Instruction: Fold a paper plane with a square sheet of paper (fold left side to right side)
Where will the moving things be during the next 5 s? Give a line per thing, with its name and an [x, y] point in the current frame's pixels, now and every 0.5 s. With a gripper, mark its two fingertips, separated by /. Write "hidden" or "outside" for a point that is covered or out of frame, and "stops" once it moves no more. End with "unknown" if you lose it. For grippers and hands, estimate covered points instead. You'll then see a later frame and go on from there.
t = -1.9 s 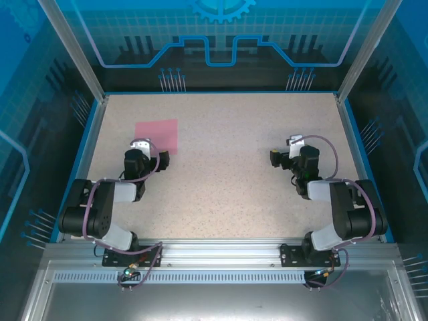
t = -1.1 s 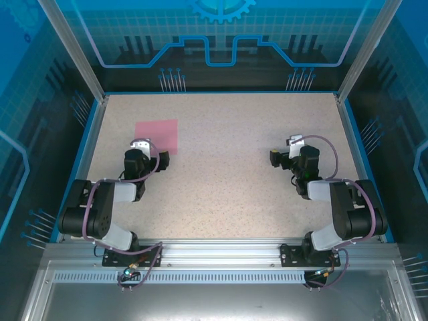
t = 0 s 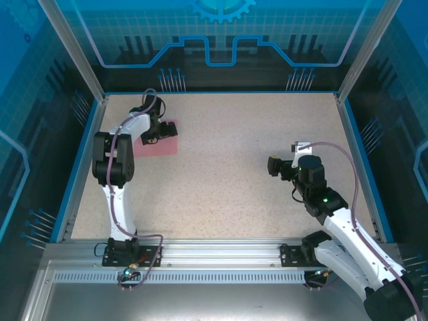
pink paper sheet: [156, 138] [162, 140] [195, 155] [215, 170] [218, 173] [218, 172] [217, 172] [215, 171] [231, 149] [236, 156] [236, 160]
robot's left gripper: [152, 141]/[172, 135] [162, 148]/[182, 144] [190, 163]/[210, 161] [214, 181]/[234, 178] [197, 173]/[211, 168] [198, 177]/[209, 173] [199, 176]/[210, 172] [190, 169]/[201, 164] [185, 151]/[197, 151] [204, 150]/[208, 158] [217, 157]/[217, 157]
robot's right gripper: [274, 157]/[298, 157] [276, 160]/[301, 161] [276, 161]/[301, 162] [266, 169]/[290, 171] [236, 159]/[258, 159] [225, 161]/[246, 160] [220, 165]/[236, 165] [218, 172]/[224, 171] [234, 152]/[237, 151] [245, 158]/[246, 155] [245, 161]/[250, 155]

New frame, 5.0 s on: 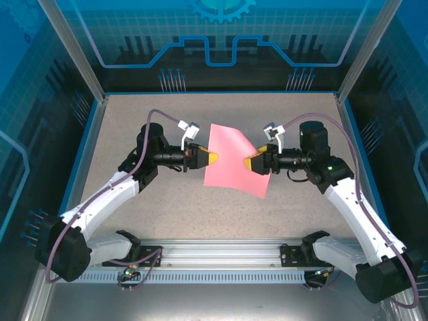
pink paper sheet: [236, 160] [231, 171] [226, 181] [225, 187] [227, 186] [230, 185] [232, 184] stops
robot's left gripper: [217, 157]/[217, 157] [214, 179]/[214, 179] [207, 186]/[208, 186] [211, 184]/[220, 182] [222, 185]/[230, 182] [224, 184]/[229, 182] [218, 184]/[226, 182] [218, 185]/[227, 183] stops
robot's right gripper: [245, 161]/[249, 156] [250, 169]/[266, 168] [240, 185]/[243, 185] [236, 185]/[239, 185] [239, 179]/[247, 181] [231, 178]/[236, 180] [235, 178]/[235, 178] [242, 181]/[242, 181] [243, 179]/[251, 180] [250, 174]/[261, 174] [250, 175]/[260, 176]

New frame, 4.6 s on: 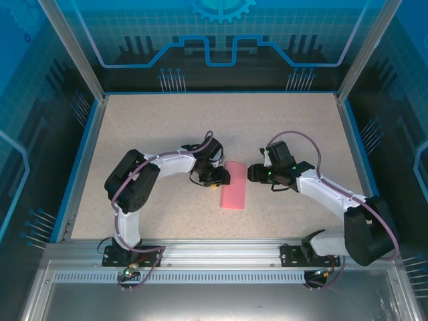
robot's right gripper: [250, 174]/[260, 175] [249, 175]/[259, 176] [247, 176]/[256, 177] [245, 178]/[249, 178] [242, 186]/[242, 186] [242, 186]/[242, 186] [242, 183]/[242, 183] [244, 180]/[245, 180] [246, 180]/[247, 180] [253, 178]/[253, 178] [246, 183]/[246, 183]

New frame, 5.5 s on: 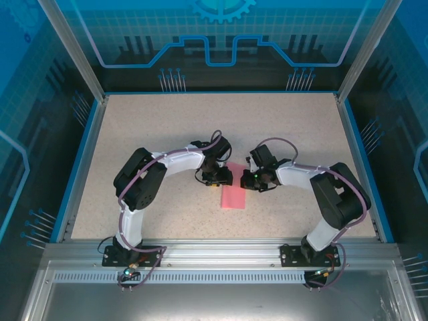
robot's left gripper: [218, 186]/[228, 186] [218, 184]/[229, 183] [232, 181]/[235, 181] [227, 185]/[231, 184] [219, 183]/[222, 183] [228, 186]/[232, 186] [228, 187]/[231, 187] [227, 187]/[231, 187] [227, 193]/[230, 193] [226, 202]/[230, 203] [227, 210]/[230, 211]
robot's right gripper: [242, 185]/[242, 185] [242, 186]/[242, 186] [242, 186]/[242, 186] [242, 186]/[242, 186] [241, 186]/[241, 186] [241, 186]/[241, 186] [241, 180]/[241, 180] [234, 176]/[234, 176] stops

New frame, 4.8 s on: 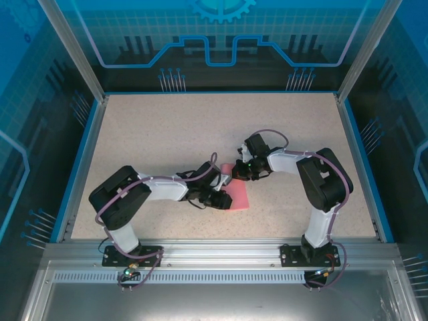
robot's left gripper: [227, 206]/[230, 207] [224, 211]/[228, 212] [228, 190]/[231, 190] [227, 193]/[230, 193] [227, 193]/[230, 192] [230, 185]/[235, 184] [228, 182]/[233, 181] [227, 173]/[232, 172] [225, 162]/[230, 160] [213, 156]/[219, 154] [224, 178]/[229, 177]
robot's right gripper: [233, 177]/[233, 177] [233, 177]/[233, 177] [233, 177]/[233, 177] [238, 172]/[239, 172] [242, 195]/[242, 195] [242, 201]/[242, 201] [243, 201]/[243, 201] [242, 199]/[242, 199] [242, 198]/[242, 198] [241, 195]/[249, 195] [248, 183]/[258, 185]

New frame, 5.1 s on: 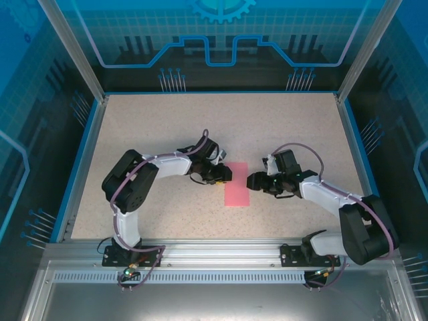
robot's left gripper: [225, 181]/[231, 180] [226, 183]/[231, 182] [226, 183]/[231, 182] [226, 183]/[231, 182] [221, 181]/[229, 180] [223, 189]/[233, 195] [240, 199]/[250, 211] [238, 195]/[249, 207] [239, 196]/[244, 202] [240, 199]/[240, 199] [235, 194]/[235, 194]
robot's right gripper: [247, 184]/[258, 187] [245, 187]/[256, 190] [244, 190]/[253, 193] [243, 191]/[250, 195] [240, 188]/[247, 192] [238, 181]/[245, 185] [237, 171]/[243, 176] [237, 171]/[243, 176] [237, 172]/[243, 177] [238, 171]/[244, 175] [244, 159]/[254, 163]

